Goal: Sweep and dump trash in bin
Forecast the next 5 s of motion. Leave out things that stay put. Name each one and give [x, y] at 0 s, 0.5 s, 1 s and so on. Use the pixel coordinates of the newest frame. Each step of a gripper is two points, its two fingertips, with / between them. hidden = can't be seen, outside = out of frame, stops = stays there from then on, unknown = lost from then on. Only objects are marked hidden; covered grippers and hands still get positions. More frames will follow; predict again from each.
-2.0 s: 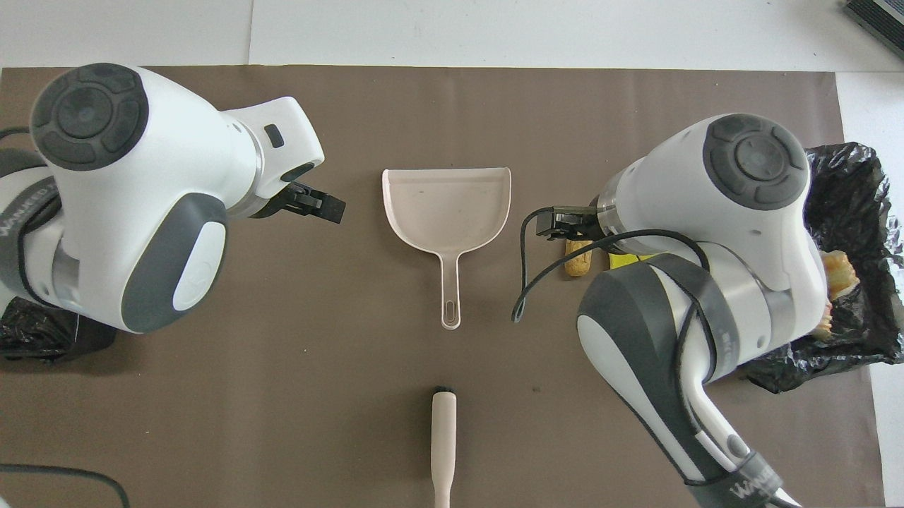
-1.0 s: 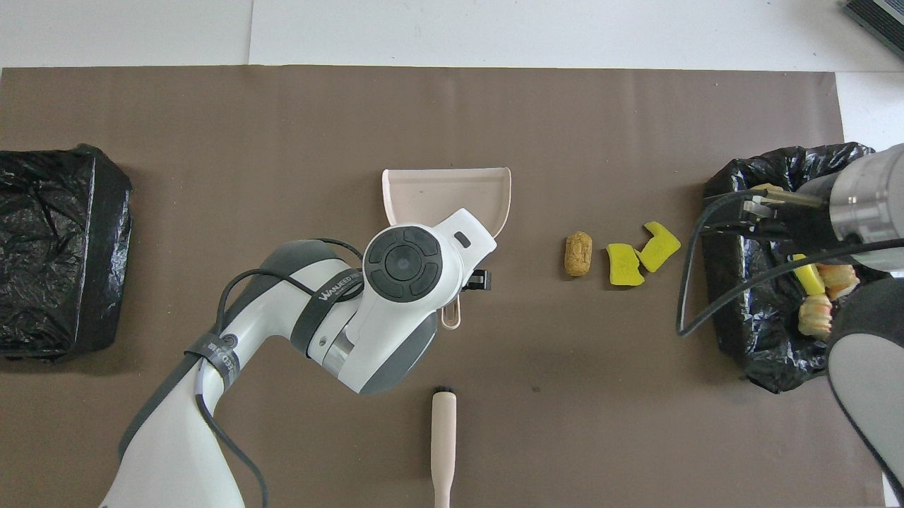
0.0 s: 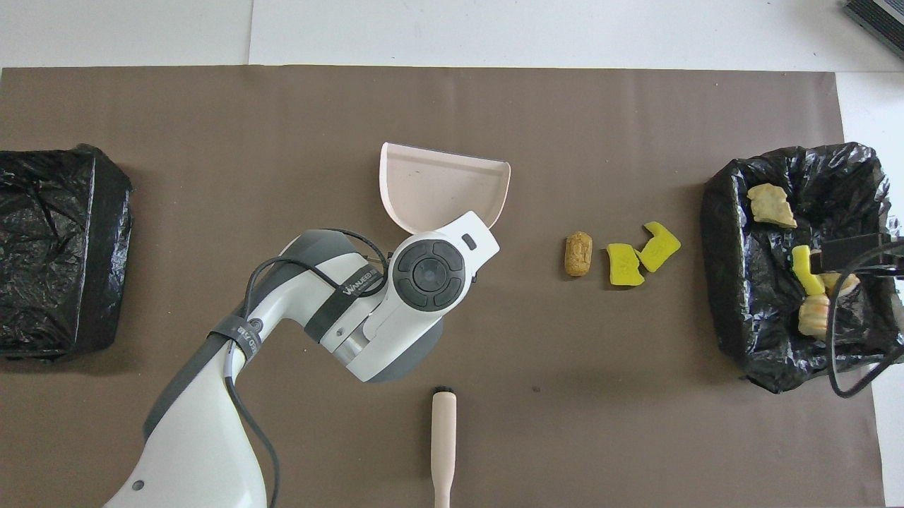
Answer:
beige dustpan: [442, 202] [421, 180] [396, 188] [385, 205] [389, 215] [397, 226] [399, 235] [412, 253] [421, 267] stops
robot's left gripper: [439, 265]/[422, 263] [397, 245]/[381, 237] [348, 238]/[336, 226] [322, 246]/[313, 230] [323, 250]/[316, 234] [332, 259]/[325, 244] [330, 260]/[325, 244] [337, 266]/[335, 249] [351, 281]/[350, 264] stops
robot's right gripper: [897, 268]/[817, 263] [890, 269]/[811, 265] [892, 266]/[813, 266] [891, 265]/[811, 268] [875, 309]/[794, 315] [693, 348]/[622, 348] [535, 433]/[473, 430] [480, 491]/[422, 482] outside outside outside

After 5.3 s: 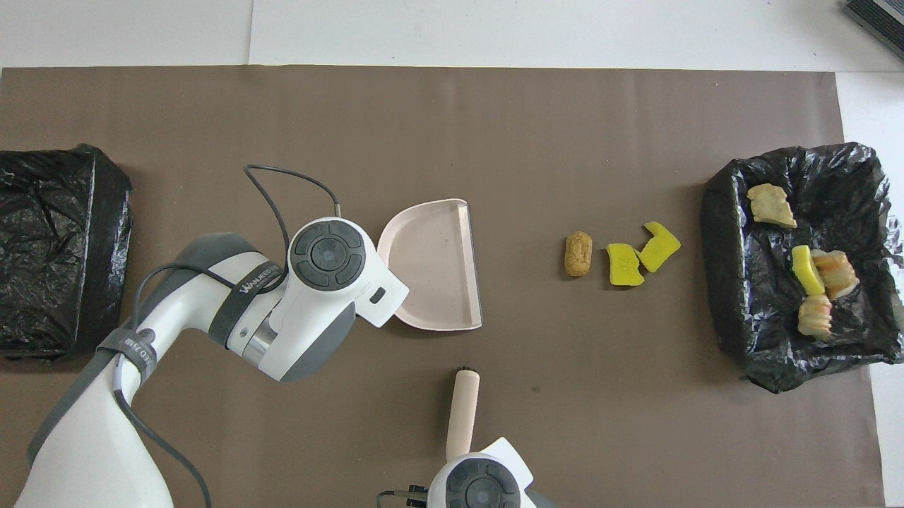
beige hand brush: [458, 446] [530, 412] [615, 360] [676, 297] [682, 284] [635, 300] [582, 312] [581, 295] [596, 277] [563, 290] [553, 288]
brown nugget: [578, 254] [578, 254] [578, 254] [578, 254] [578, 254] [575, 254] [533, 248] [508, 243] stops
yellow sponge piece: [624, 264] [624, 264] [624, 264] [624, 264] [624, 264] [601, 271] [538, 280] [505, 283] [504, 282] [503, 283] [480, 298]
yellow sponge piece: [658, 246] [658, 246] [658, 246] [658, 246] [658, 248] [618, 262] [565, 274] [558, 261] [570, 246] [542, 259] [524, 261]
robot's right gripper: [458, 505]/[442, 503] [533, 490]/[516, 488] [637, 420]/[619, 421] [719, 337]/[702, 342] [708, 322]/[692, 326] [659, 338]/[644, 342] [588, 361]/[574, 363] [580, 343]/[565, 345] [632, 316]/[616, 318] [576, 334]/[562, 336] [549, 341]/[533, 340]

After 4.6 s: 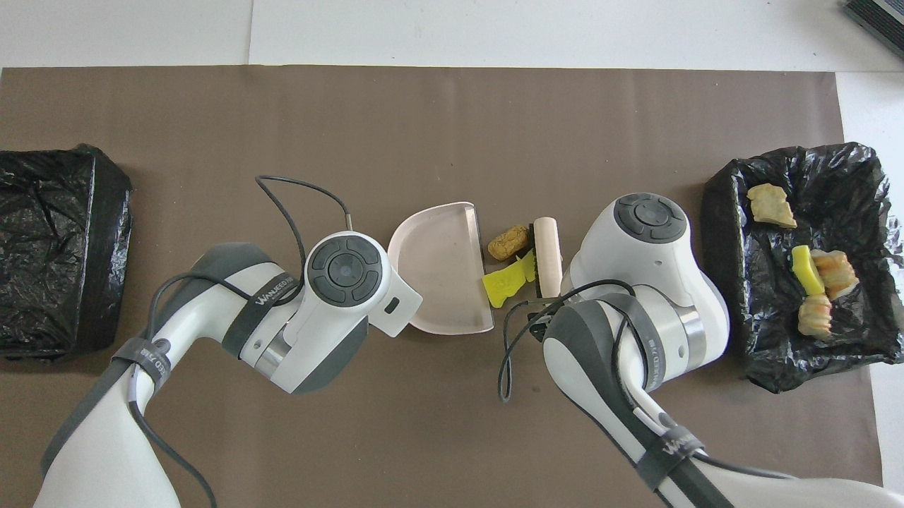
beige hand brush: [552, 295] [554, 287] [596, 284] [573, 303] [507, 322] [498, 316] [561, 263] [554, 250] [503, 295] [510, 295] [565, 273]
brown nugget: [509, 241] [502, 245] [501, 246] [501, 246] [489, 222] [510, 220] [513, 224] [508, 227] [446, 249] [435, 249] [435, 248]
yellow sponge piece: [503, 284] [475, 301] [473, 302] [473, 302] [454, 306] [444, 307] stops
yellow sponge piece: [533, 264] [522, 260] [525, 260] [521, 261] [448, 267] [422, 268] [417, 266] stops
robot's right gripper: [566, 340]/[551, 341] [556, 335]/[541, 334] [616, 324]/[600, 325] [597, 345]/[582, 349] [527, 362]/[513, 366] [503, 370]/[488, 373] [583, 300]/[569, 306] [585, 271]/[572, 278] [519, 341]/[507, 346] [534, 335]/[520, 340] [584, 324]/[568, 326]

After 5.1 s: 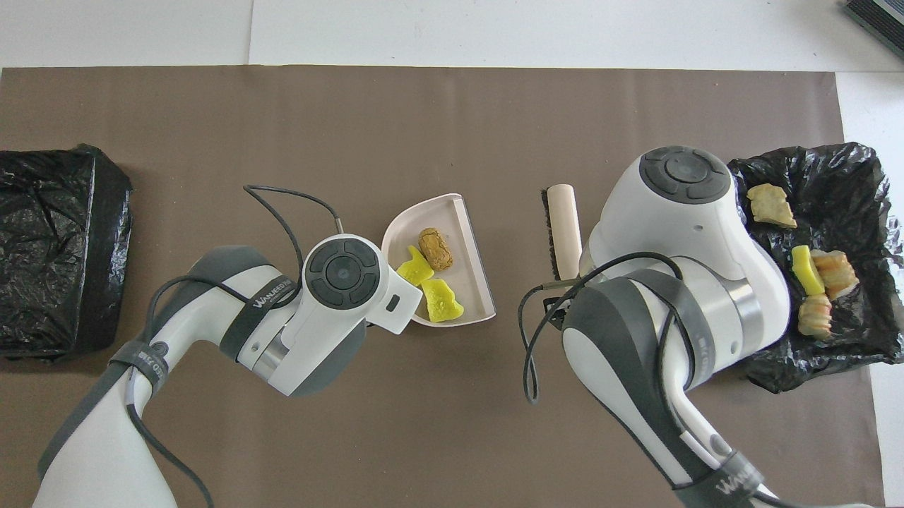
beige dustpan: [429, 267] [429, 267] [412, 253] [336, 222] [202, 221] [69, 230] [17, 248] [0, 264] hidden hidden hidden
beige hand brush: [571, 271] [593, 329] [578, 380] [546, 391] [500, 410] [484, 420] stops
brown nugget: [435, 248] [435, 248] [419, 236] [346, 205] [217, 204] [97, 210] hidden hidden [65, 224] stops
yellow sponge piece: [441, 301] [441, 301] [426, 288] [350, 263] [223, 265] [109, 274] hidden hidden hidden hidden hidden
yellow sponge piece: [414, 267] [414, 267] [398, 256] [318, 230] [183, 233] [65, 244] hidden hidden hidden hidden hidden
robot's left gripper: [360, 292]/[356, 275] [360, 292]/[356, 275] [345, 281]/[340, 264] [257, 250]/[253, 231] [106, 254]/[100, 233] outside outside outside outside outside outside
robot's right gripper: [588, 328]/[572, 330] [614, 398]/[594, 399] [599, 449]/[579, 450] [560, 454]/[542, 455] [511, 470]/[495, 470] [493, 478]/[478, 478] [491, 479]/[476, 479] [488, 481]/[473, 482] [489, 480]/[474, 480] [502, 476]/[457, 479] [499, 430]/[442, 437]

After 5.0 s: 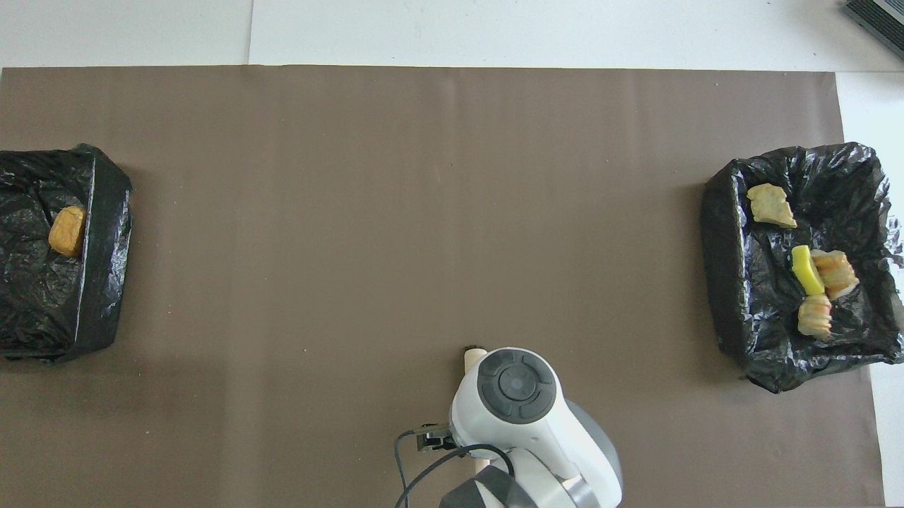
beige dustpan: hidden hidden hidden [25, 238] [168, 214] [309, 193] [408, 176] [438, 183] [455, 194] [460, 199] [460, 199]
robot's left gripper: outside outside outside outside [85, 271]/[70, 252] [283, 264]/[265, 253] [399, 249]/[381, 245] [439, 247]/[421, 245] [463, 257]/[446, 256] [467, 250]/[433, 249] [416, 212]/[360, 211]
robot's right gripper: [497, 434]/[440, 441] [550, 369]/[490, 380] [591, 321]/[527, 329] [721, 279]/[652, 285] [835, 268]/[760, 261] [854, 265]/[779, 255] [902, 250]/[818, 241] outside/[826, 246] outside/[827, 254] stops

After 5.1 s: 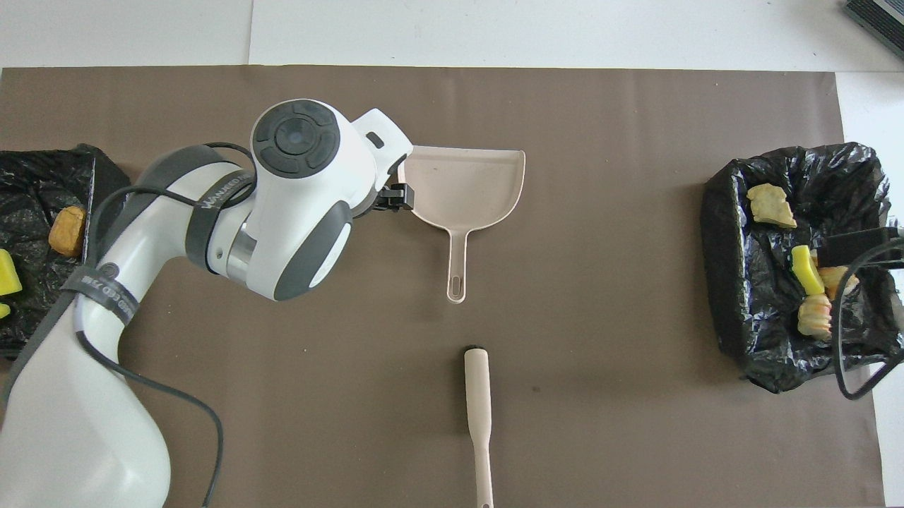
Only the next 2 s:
robot's left gripper: [391, 203]/[334, 202] [265, 190]/[195, 179] [175, 229]/[90, 212] [145, 239]/[60, 225] [113, 234]/[25, 219]

